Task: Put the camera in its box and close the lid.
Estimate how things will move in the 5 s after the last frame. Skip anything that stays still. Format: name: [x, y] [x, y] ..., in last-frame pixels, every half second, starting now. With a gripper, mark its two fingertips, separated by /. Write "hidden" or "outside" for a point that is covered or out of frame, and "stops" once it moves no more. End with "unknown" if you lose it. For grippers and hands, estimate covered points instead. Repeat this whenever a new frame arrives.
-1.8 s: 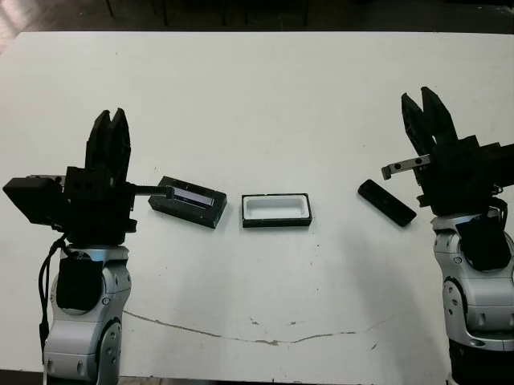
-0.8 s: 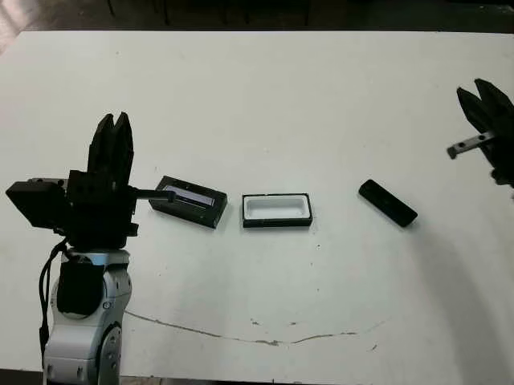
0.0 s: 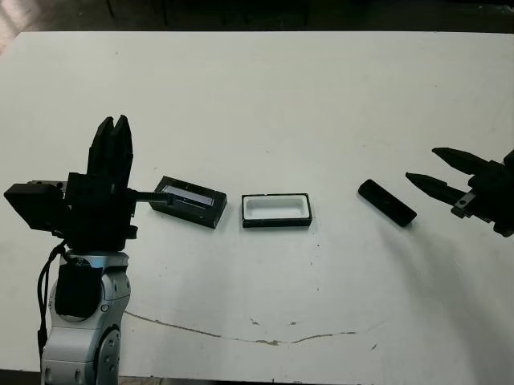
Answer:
small black camera: [387, 203] [387, 203] [387, 203] [387, 203] [387, 203] [387, 203] [386, 204] [385, 204] [382, 203] [381, 176] [315, 133]
left gripper: [110, 117]/[123, 115] [111, 120]/[124, 118] [111, 122]/[124, 120] [110, 123]/[123, 121] [110, 124]/[123, 122] [111, 124]/[123, 123] [109, 124]/[122, 123] [108, 124]/[121, 123] [107, 124]/[120, 123] [109, 126]/[122, 125] [113, 128]/[127, 127]
right gripper: [406, 174]/[432, 150] [386, 195]/[425, 158] [368, 212]/[419, 167] [363, 219]/[413, 177] [359, 224]/[409, 184] [363, 224]/[410, 187] [370, 223]/[405, 194] [377, 221]/[400, 202] [380, 220]/[396, 204] [379, 192]/[398, 176] [322, 153]/[335, 128]

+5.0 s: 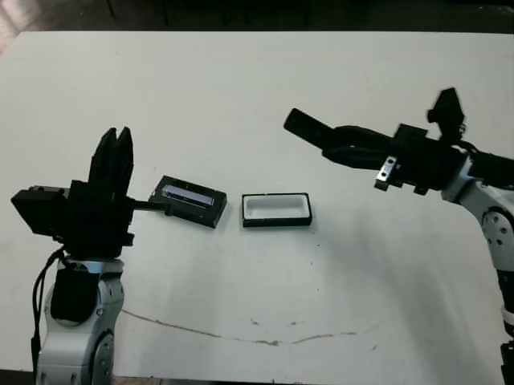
small black camera: [315, 133] [289, 181] [289, 188] [285, 195] [282, 201] [279, 204] [275, 206] stops
left gripper: [113, 128]/[127, 127] [116, 133]/[128, 132] [116, 132]/[128, 131] [115, 133]/[128, 131] [114, 133]/[128, 131] [115, 135]/[128, 133] stops
right gripper: [322, 153]/[335, 128] [300, 194]/[300, 169] [300, 200]/[299, 175] [297, 205]/[295, 181] [294, 210]/[292, 186] [290, 214]/[289, 190] [287, 215]/[284, 192] [279, 209]/[278, 181] [273, 205]/[278, 160] [281, 170]/[302, 126] [290, 156]/[307, 134]

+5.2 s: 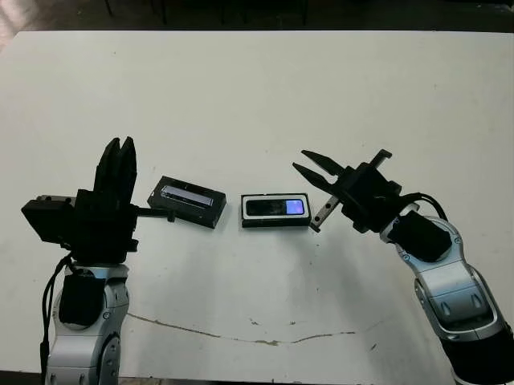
black box lid: [188, 201] [188, 201] [188, 201] [188, 201] [188, 201] [188, 201] [188, 201] [188, 201] [188, 201] [183, 208] [177, 216]
left gripper: [117, 138]/[130, 136] [117, 138]/[130, 137] [117, 139]/[131, 138] [117, 139]/[130, 138] [114, 142]/[127, 140] [139, 118]/[152, 126] [181, 103]/[186, 116] [202, 126]/[204, 137] [210, 150]/[211, 160] [207, 176]/[206, 185] [204, 201]/[201, 210]
right gripper: [292, 164]/[301, 151] [290, 182]/[296, 169] [287, 202]/[292, 190] [289, 206]/[293, 193] [325, 136]/[338, 128] [369, 122]/[383, 116] [380, 121]/[394, 116] [370, 125]/[384, 120] [367, 132]/[381, 128] stops

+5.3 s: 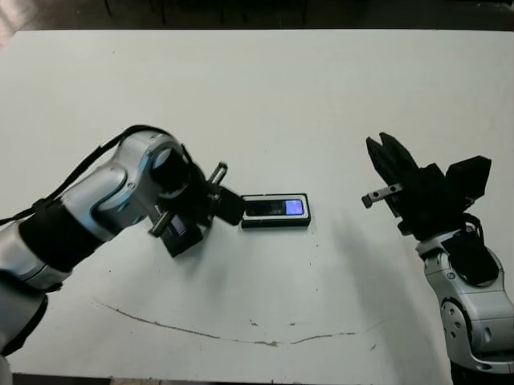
black box lid: [174, 220] [135, 219] [127, 218] stops
left gripper: [202, 217]/[198, 225] [166, 231]/[160, 241] [200, 211]/[199, 223] [179, 144]/[190, 154] [70, 169]/[128, 193] [77, 191]/[143, 215] [82, 210]/[145, 226] [85, 219]/[147, 233] [88, 221]/[149, 235] [89, 224]/[149, 238] [89, 225]/[146, 241]

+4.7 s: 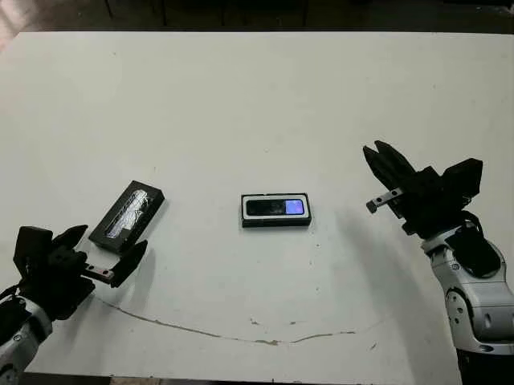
black box lid: [127, 218] [127, 218] [131, 209] [136, 198] [155, 110] [227, 114] [250, 137] [253, 173] [257, 188] [258, 189] [259, 192]
left gripper: [88, 225]/[147, 240] [90, 225]/[146, 241] [96, 219]/[147, 231] [104, 212]/[148, 218] [115, 117]/[163, 145] [191, 106]/[222, 147] [217, 126]/[242, 165] [223, 157]/[242, 195] [228, 177]/[244, 213] [229, 184]/[245, 218] [230, 184]/[245, 221]

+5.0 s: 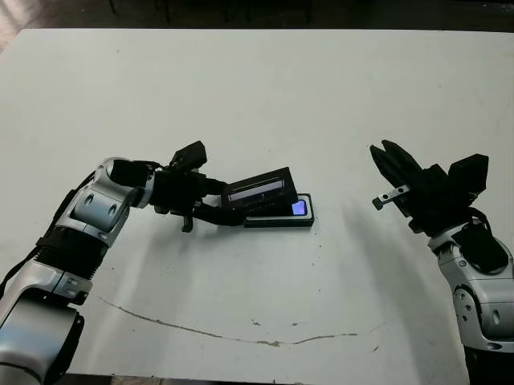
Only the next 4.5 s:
black box lid: [259, 192] [269, 197] [269, 199] [270, 202] [271, 204] [273, 205] [276, 207] stops
left gripper: [230, 184]/[245, 221] [240, 188]/[253, 225] [241, 188]/[253, 228] [242, 189]/[252, 230] [242, 188]/[252, 230] [246, 188]/[254, 230] [250, 189]/[257, 231] [255, 189]/[259, 231] [219, 178]/[223, 231] [183, 167]/[187, 230]

